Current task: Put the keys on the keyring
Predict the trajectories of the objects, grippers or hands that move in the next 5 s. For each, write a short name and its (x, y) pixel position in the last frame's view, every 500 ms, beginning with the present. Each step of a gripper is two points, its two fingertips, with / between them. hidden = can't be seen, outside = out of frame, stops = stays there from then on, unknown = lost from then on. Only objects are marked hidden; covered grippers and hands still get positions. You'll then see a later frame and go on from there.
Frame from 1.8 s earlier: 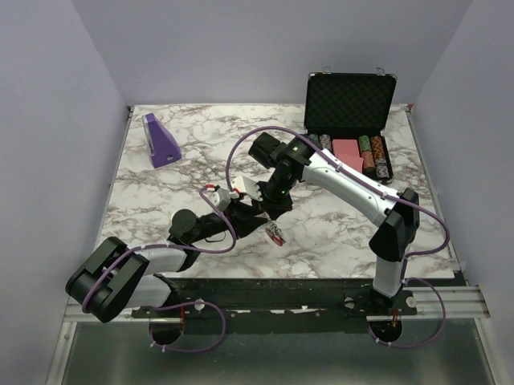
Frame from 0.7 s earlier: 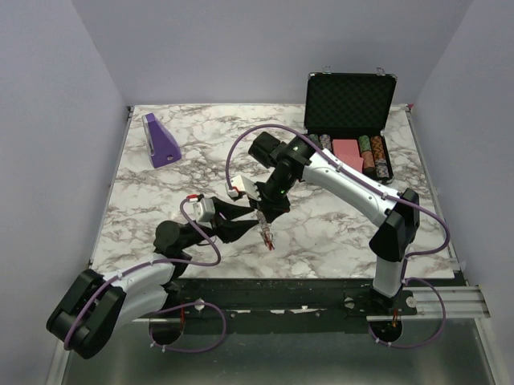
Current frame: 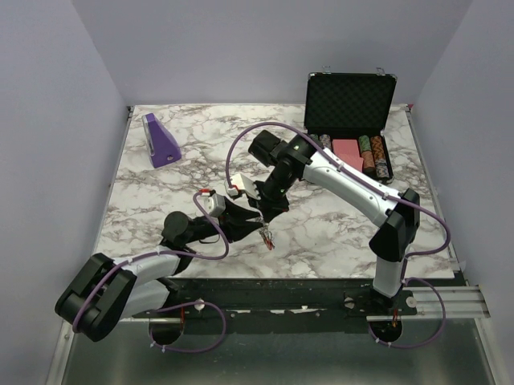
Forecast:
robot's left gripper: (261, 214)/(263, 222) (263, 218)/(263, 220) (264, 221)/(264, 221) (260, 223)/(260, 223) (259, 223)/(259, 223) (260, 224)/(260, 224) (254, 220)/(254, 220) (253, 223)/(253, 223) stops
robot's right gripper: (266, 221)/(266, 221) (266, 221)/(266, 221) (266, 221)/(266, 221) (274, 216)/(271, 207) (269, 222)/(268, 217) (265, 228)/(263, 219) (270, 219)/(269, 210) (268, 219)/(264, 209) (265, 231)/(261, 223) stops

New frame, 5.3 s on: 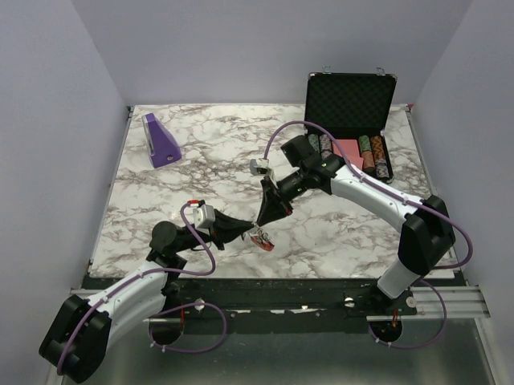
key holder with red handle, rings and keys: (259, 238) (255, 239) (248, 232) (246, 229) (250, 229) (251, 229) (250, 226) (253, 216) (276, 211) (284, 211) (286, 209)
robot's left gripper: (254, 224)/(254, 224) (252, 221)/(252, 221) (251, 214)/(251, 214) (245, 209)/(245, 209) (245, 209)/(245, 209) (245, 209)/(245, 209) (245, 209)/(245, 209) (218, 194)/(235, 212) (227, 200)/(244, 211) (249, 206)/(261, 224) (255, 206)/(264, 216)
robot's right gripper: (258, 224)/(257, 223) (256, 224)/(256, 224) (252, 221)/(252, 221) (246, 215)/(245, 215) (248, 214)/(247, 212) (248, 215)/(246, 212) (247, 214)/(247, 214) (252, 201)/(252, 201) (276, 200)/(276, 200) (287, 196)/(287, 196) (286, 196)/(286, 196)

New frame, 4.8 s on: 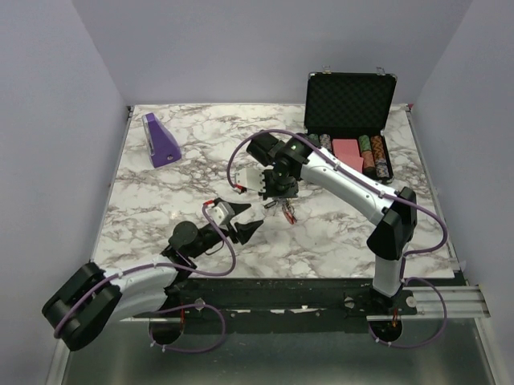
key holder with red handle, rings and keys: (287, 210) (285, 208) (282, 209) (279, 212) (279, 210) (278, 208) (277, 209) (276, 210) (276, 210) (273, 211) (267, 214)
robot's left gripper: (252, 205)/(263, 220) (260, 198)/(267, 207) (263, 192)/(270, 201) (243, 192)/(256, 210) (257, 189)/(264, 201) (263, 192)/(267, 202) (265, 193)/(267, 199) (264, 191)/(267, 199) (266, 192)/(268, 198) (268, 197)/(268, 197) (262, 202)/(262, 202)
robot's right gripper: (287, 196)/(287, 196) (285, 195)/(285, 195) (283, 193)/(283, 193) (279, 197)/(279, 197) (275, 195)/(275, 195) (271, 195)/(271, 195) (271, 196)/(271, 196) (270, 197)/(270, 197) (270, 197)/(270, 197) (270, 197)/(270, 197) (270, 202)/(265, 189)

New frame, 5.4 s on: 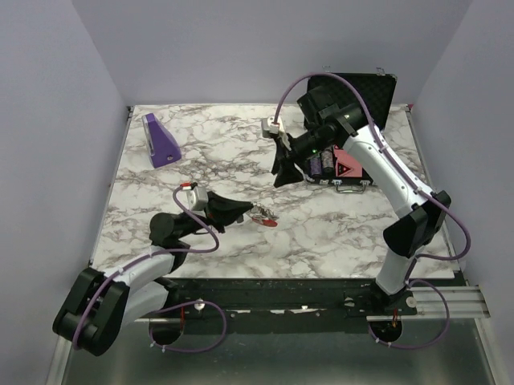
key holder with red handle, rings and keys: (263, 216) (258, 214) (254, 213) (255, 212) (248, 212) (251, 217) (253, 223) (255, 224) (253, 226) (249, 230) (249, 232)
robot's left gripper: (253, 203)/(253, 203) (246, 202)/(246, 202) (247, 197)/(247, 197) (244, 198)/(244, 198) (244, 198)/(244, 198) (248, 207)/(248, 207) (249, 210)/(249, 210) (249, 208)/(249, 208) (243, 213)/(243, 213) stops
robot's right gripper: (273, 186)/(271, 174) (256, 212)/(255, 210) (255, 214)/(253, 209) (261, 201)/(261, 196) (254, 223)/(252, 218) (264, 210)/(262, 202) (261, 208)/(260, 201) (262, 215)/(260, 207) (269, 213)/(265, 204) (260, 221)/(256, 214) (253, 222)/(250, 216)

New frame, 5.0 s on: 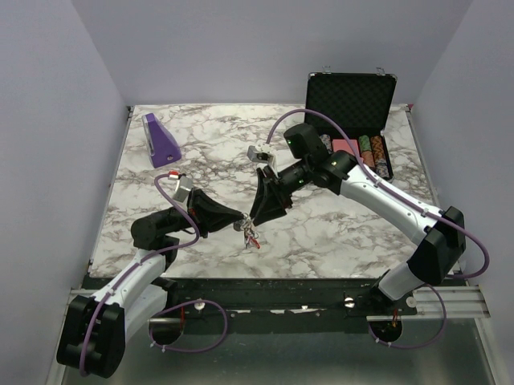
key holder with red handle, rings and keys: (249, 232) (248, 232) (245, 229) (241, 223) (249, 229) (248, 229) (251, 204) (261, 177) (262, 200) (256, 201) (256, 201)
robot's left gripper: (242, 214)/(242, 214) (242, 214)/(242, 214) (240, 212)/(240, 212) (242, 207)/(242, 207) (241, 210)/(241, 210) (240, 212)/(240, 212) (237, 196)/(237, 196) (256, 139)/(256, 139) (255, 192)/(255, 192) (197, 162)/(219, 166) (160, 186)/(189, 187)
robot's right gripper: (254, 222)/(251, 216) (249, 220)/(249, 219) (247, 217)/(247, 217) (244, 214)/(244, 214) (246, 212)/(246, 212) (251, 209)/(249, 204) (279, 192)/(278, 180) (297, 187)/(299, 175) (303, 188)/(305, 174) (312, 186)/(322, 170) (365, 130)/(393, 129)

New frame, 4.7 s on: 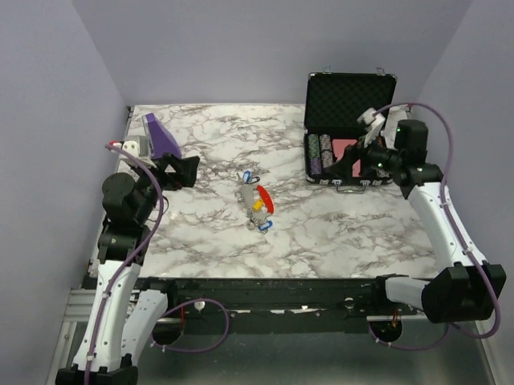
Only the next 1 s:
robot's left gripper: (174, 156)/(199, 157) (158, 192)/(187, 193) (165, 203)/(192, 205)
robot's right gripper: (329, 166)/(346, 153) (373, 129)/(403, 130) (370, 136)/(399, 139)

